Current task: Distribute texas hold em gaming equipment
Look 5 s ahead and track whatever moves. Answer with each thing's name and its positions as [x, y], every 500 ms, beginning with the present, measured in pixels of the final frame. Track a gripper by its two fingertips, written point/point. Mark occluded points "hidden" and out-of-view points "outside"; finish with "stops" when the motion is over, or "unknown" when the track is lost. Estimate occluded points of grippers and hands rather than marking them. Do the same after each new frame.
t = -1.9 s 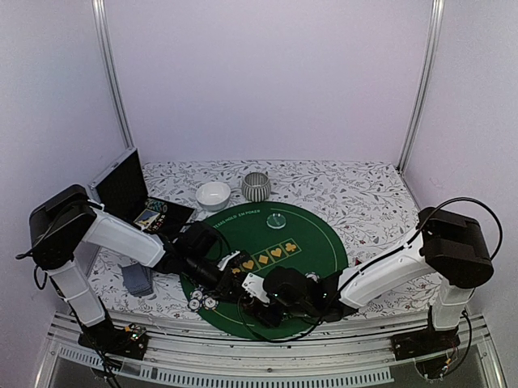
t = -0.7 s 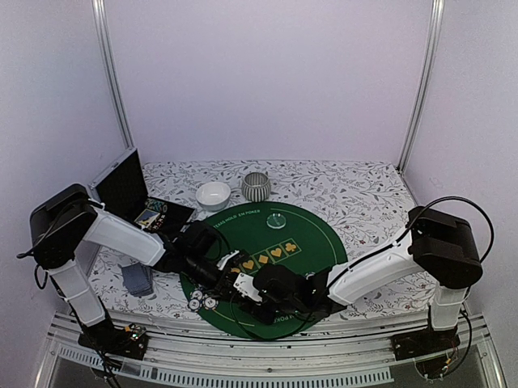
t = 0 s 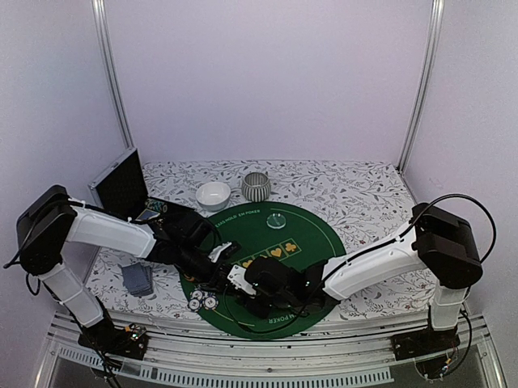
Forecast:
robot's left gripper: [231, 291]/[243, 291] [229, 285]/[240, 284] [222, 277]/[234, 277] [209, 263]/[223, 267] [212, 266]/[227, 277] [225, 282]/[237, 293] [227, 283]/[235, 291] [212, 269]/[220, 276] [223, 281]/[238, 298] [225, 283]/[233, 293] [196, 258]/[206, 265]
robot's right gripper: [239, 301]/[246, 288] [245, 307]/[252, 294] [246, 307]/[253, 295] [260, 293]/[268, 282] [281, 269]/[291, 259] [291, 259]/[301, 251] stops

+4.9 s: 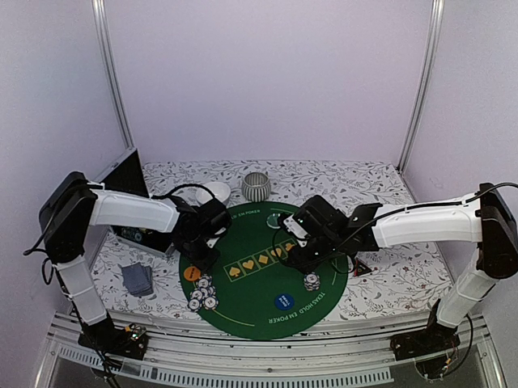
robot's left gripper: [199, 261]/[208, 267] [198, 243]/[213, 252] [177, 238]/[193, 244] [175, 238]/[192, 244] [175, 237]/[191, 244] [175, 238]/[191, 244] [175, 234]/[192, 241] [168, 223]/[191, 232] [141, 195]/[170, 200] [122, 214]/[151, 207] [117, 271]/[143, 253]
robot's right gripper: [290, 262]/[301, 254] [256, 279]/[266, 269] [224, 295]/[232, 284] [220, 307]/[228, 295] [220, 307]/[228, 293] [213, 313]/[230, 285] [203, 296]/[220, 265] [274, 226]/[302, 205] [342, 212]/[373, 208] [328, 227]/[358, 220] [320, 238]/[349, 228]

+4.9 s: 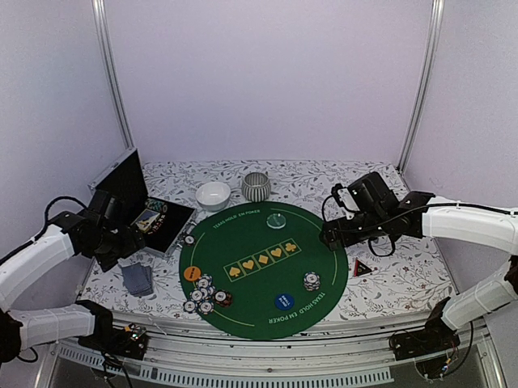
deck of blue-backed cards: [137, 279] [137, 279] [137, 279] [140, 280] [144, 280] [154, 274] [216, 253] [249, 256] [252, 259] [251, 257] [243, 255]
robot's left gripper: [117, 260]/[144, 243] [121, 283]/[147, 266] [131, 285]/[157, 270] [135, 288]/[162, 279] [141, 286]/[159, 280] [149, 282]/[167, 277] [193, 240]/[211, 246] [229, 262]/[238, 281] [234, 257]/[241, 276] [235, 254]/[241, 273] [224, 234]/[236, 277]
robot's right gripper: [321, 237]/[350, 228] [319, 237]/[346, 227] [319, 236]/[347, 225] [320, 234]/[347, 223] [320, 232]/[347, 221] [317, 234]/[343, 223] [304, 221]/[327, 212] [277, 234]/[289, 230] [259, 254]/[267, 253] [245, 258]/[249, 258] [245, 255]/[246, 255]

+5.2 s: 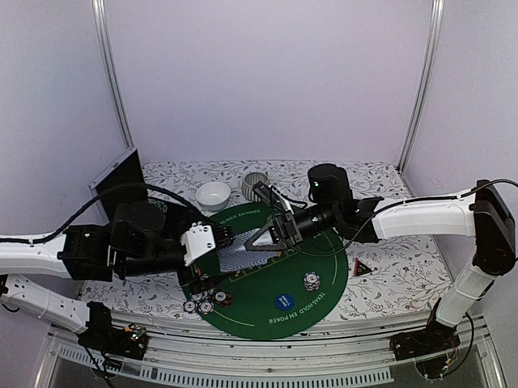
deck of blue-backed cards: [240, 254] [236, 254] [232, 252] [230, 251] stops
blue-backed playing card: [257, 249] [253, 248] [249, 247] [247, 246] [246, 246] [245, 246] [243, 246] [242, 248] stops
robot's left gripper: [223, 228]/[235, 273] [233, 231]/[241, 267] [229, 233]/[237, 268] [230, 237]/[237, 265] [229, 237]/[236, 262] [229, 239]/[235, 262] [228, 239]/[235, 261] [227, 238]/[234, 260] [226, 234]/[238, 277] [224, 241]/[232, 271] [226, 243]/[234, 272]
robot's right gripper: [247, 249]/[247, 249] [242, 247]/[242, 247] [237, 246]/[237, 246] [236, 246]/[236, 247] [234, 245]/[237, 246] [232, 242]/[237, 243] [230, 238]/[236, 239] [229, 249]/[232, 250] stops

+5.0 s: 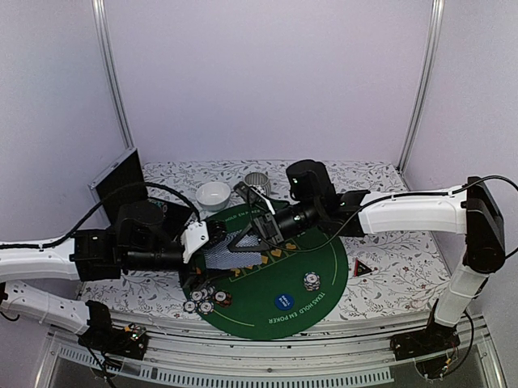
deck of blue-backed cards: [226, 252] [227, 253] [227, 252] [227, 251] [226, 250] [224, 248] [226, 244] [224, 244] [224, 243] [225, 232] [225, 231]
blue-backed playing card: [241, 250] [243, 251] [243, 251] [242, 250] [242, 249] [242, 247] [244, 243] [245, 243] [246, 242] [245, 230] [243, 227]
robot's left gripper: [226, 242]/[234, 273] [228, 245]/[234, 274] [229, 247]/[234, 271] [228, 245]/[234, 268] [227, 243]/[233, 265] [224, 234]/[236, 271] [204, 227]/[214, 237] [215, 247]/[218, 252] [216, 246]/[216, 247] [218, 234]/[219, 234] [220, 231]/[222, 230]
robot's right gripper: [230, 250]/[231, 250] [231, 251]/[232, 251] [231, 252]/[232, 252] [229, 250]/[232, 250] [228, 250]/[232, 250] [230, 248]/[231, 248] [232, 243]/[232, 243] [232, 243]/[233, 243] [232, 245]/[233, 244] [235, 230]/[236, 230] [231, 229]/[232, 230]

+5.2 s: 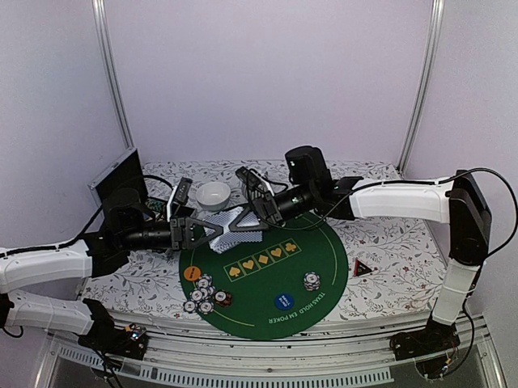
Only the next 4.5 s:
deck of blue-backed cards: [224, 231] [220, 229] [218, 231] [215, 230] [211, 227] [202, 216] [181, 189] [164, 175] [164, 176] [182, 184]
blue-backed playing card: [243, 228] [240, 225] [239, 224] [249, 219] [268, 208] [290, 203] [259, 228] [215, 249] stops
robot's left gripper: [222, 230]/[222, 230] [217, 226]/[218, 226] [217, 228]/[217, 228] [216, 231]/[217, 231] [214, 233]/[214, 233] [194, 215]/[195, 215] [176, 180]/[178, 179] [157, 177]/[160, 176] [157, 178]/[160, 177] [168, 181]/[170, 181]
robot's right gripper: [231, 230]/[231, 230] [245, 228]/[250, 229] [252, 228]/[252, 228] [252, 229]/[252, 229] [254, 227]/[255, 227] [305, 206]/[305, 206] [277, 239]/[278, 239] [224, 250]/[225, 250] [215, 250]/[222, 254] [223, 220]/[249, 225]

